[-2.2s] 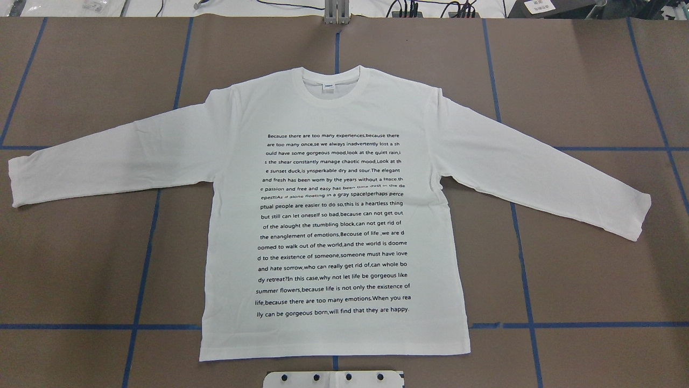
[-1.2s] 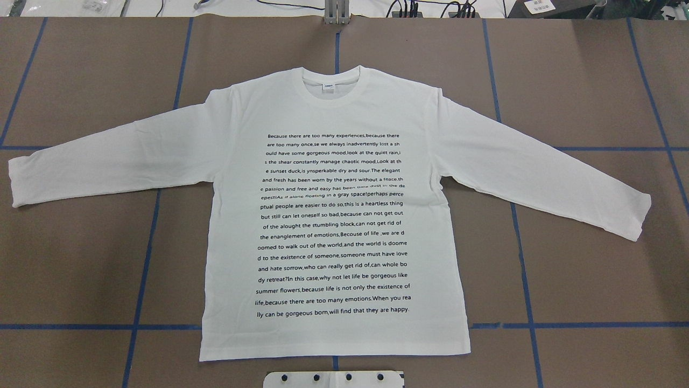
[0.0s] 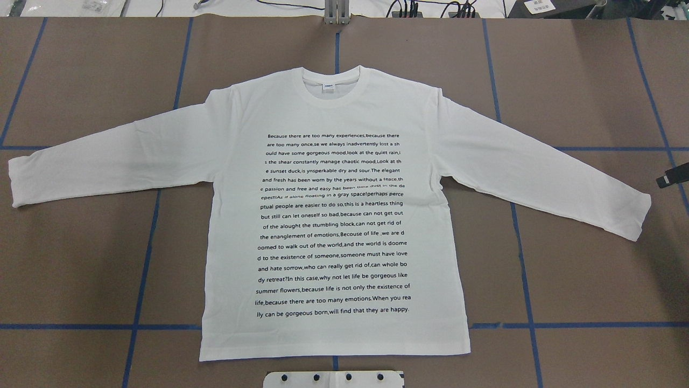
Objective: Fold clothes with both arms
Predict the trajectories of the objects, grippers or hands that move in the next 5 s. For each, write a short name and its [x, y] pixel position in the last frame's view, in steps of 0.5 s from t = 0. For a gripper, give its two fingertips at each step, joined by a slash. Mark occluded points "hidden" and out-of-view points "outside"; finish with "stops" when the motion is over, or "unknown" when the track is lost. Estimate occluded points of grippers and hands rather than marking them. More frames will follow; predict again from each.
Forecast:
white long-sleeve printed shirt: [332, 209] [332, 209] [332, 209] [332, 209] [332, 209] [331, 209] [330, 208] [330, 208] [323, 207] [313, 208] [306, 210]
robot's right gripper: [660, 183]/outside [636, 192]/[670, 187] [624, 205]/[658, 199] [623, 207]/[655, 201] [628, 210]/[655, 206] [630, 210]/[653, 207] [636, 203]/[638, 203] [620, 188]/[621, 188] [547, 153]/[547, 153] [390, 111]/[391, 111] [273, 108]/[274, 109]

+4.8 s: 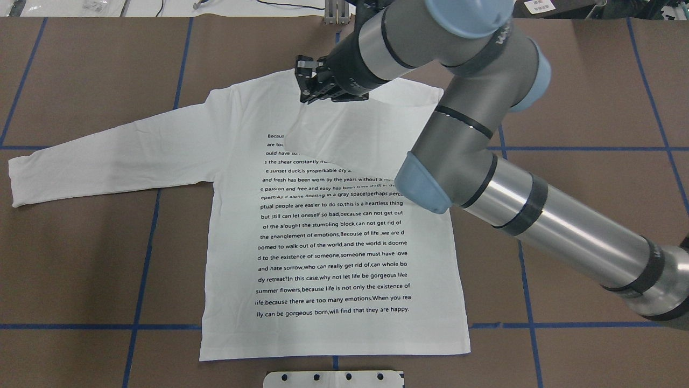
robot's left gripper: outside outside outside outside outside outside outside/[7, 157] outside/[28, 167] outside/[34, 173] [1, 180]/[31, 176] [1, 182]/[28, 179]
robot's right gripper: [308, 99]/[309, 99] [259, 129]/[261, 129] [243, 138]/[244, 138] [222, 138]/[238, 140] [198, 134]/[243, 138] [240, 136]/[285, 138] [324, 134]/[368, 130] [391, 135]/[436, 127] [399, 135]/[445, 128] stops

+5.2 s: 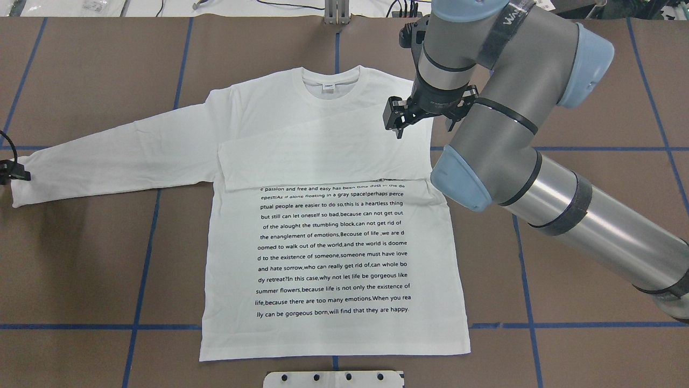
white long-sleeve printed shirt: [304, 210] [304, 210] [304, 210] [309, 211] [318, 213] [327, 215] [332, 217] stops
robot's left gripper: [3, 182]/[27, 179] [13, 180]/[23, 178] [25, 174]/[25, 174] [56, 157]/[57, 157] [158, 119]/[159, 118] [262, 84]/[263, 83] [357, 68]/[357, 68] [376, 83]/[376, 82] [389, 129]/[390, 129] [398, 155]/[399, 155] [388, 160]/[417, 145]
robot's right gripper: [400, 135]/[445, 128] [401, 135]/[447, 128] [407, 136]/[452, 129] [439, 143]/[484, 136] [487, 152]/[531, 145] [540, 153]/[583, 147] [558, 153]/[602, 147] [558, 153]/[602, 147] [555, 151]/[598, 146] stops

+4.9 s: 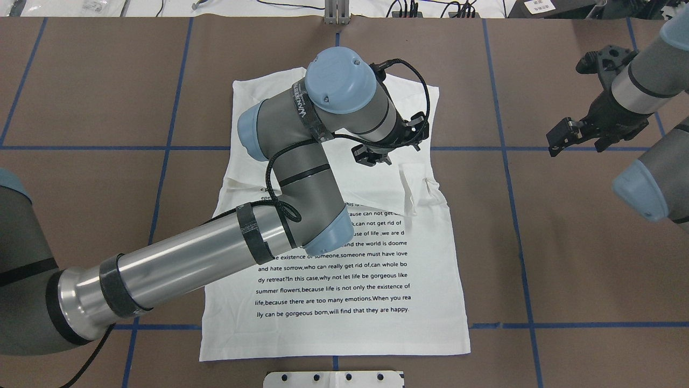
robot's left gripper: [391, 159]/[414, 148] [353, 165]/[394, 150] [266, 186]/[310, 180] [215, 199]/[261, 197] [208, 201]/[255, 199] [209, 200]/[255, 199] [208, 200]/[255, 198] [208, 199]/[255, 198] [208, 200]/[255, 198] [205, 201]/[252, 199] [179, 240]/[225, 232]
robot's right gripper: [552, 153]/[594, 148] [521, 158]/[562, 157] [476, 204]/[517, 207] [440, 278]/[483, 284] [435, 311]/[477, 314] [436, 325]/[478, 329] [440, 335]/[475, 337] [444, 337]/[474, 340] [454, 340]/[467, 342] [457, 342]/[458, 342] [446, 337]/[447, 337]

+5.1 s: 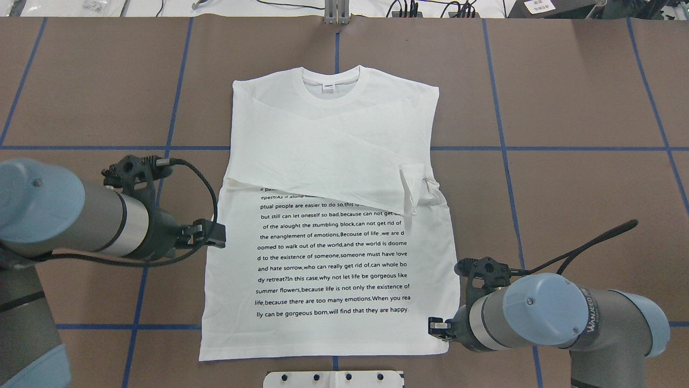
robot's left gripper: [177, 251]/[223, 242] [178, 323]/[220, 311] [185, 349]/[221, 339] [192, 357]/[220, 348] [199, 365]/[221, 358] [200, 365]/[220, 359] [199, 364]/[219, 358] [199, 361]/[219, 354] [197, 360]/[220, 352] [201, 359]/[217, 354] [211, 355]/[212, 355]
robot's right gripper: [445, 335]/[446, 336] [442, 318]/[444, 318] [442, 315]/[443, 315] [442, 313]/[443, 313] [443, 311]/[444, 311] [443, 310]/[444, 310] [444, 308]/[445, 308] stops

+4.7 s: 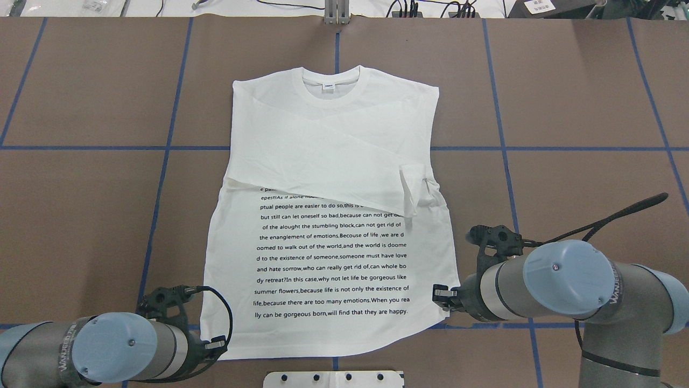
white long-sleeve printed shirt: [332, 217] [331, 216] [331, 218] [337, 244] [343, 264] [338, 237] [338, 203] [337, 186] [338, 178] [335, 173] [334, 172]
robot's left gripper: [207, 358]/[212, 356] [212, 353]/[213, 353] [210, 356]/[212, 355] [193, 372]/[194, 372] outside [183, 363]/[184, 362] [190, 250]/[192, 250] [200, 171]/[201, 170] [212, 133]/[213, 132] [210, 123]/[211, 122] [213, 117]/[214, 117]
robot's right gripper: [445, 305]/[447, 305] [447, 302]/[448, 302] [462, 304]/[463, 304] [496, 333]/[497, 333] [515, 363]/[517, 363] [503, 301]/[504, 301] [464, 183]/[465, 184] [460, 113]/[462, 114] [454, 102]/[455, 103] [456, 104]/[457, 104] [450, 99]/[451, 99]

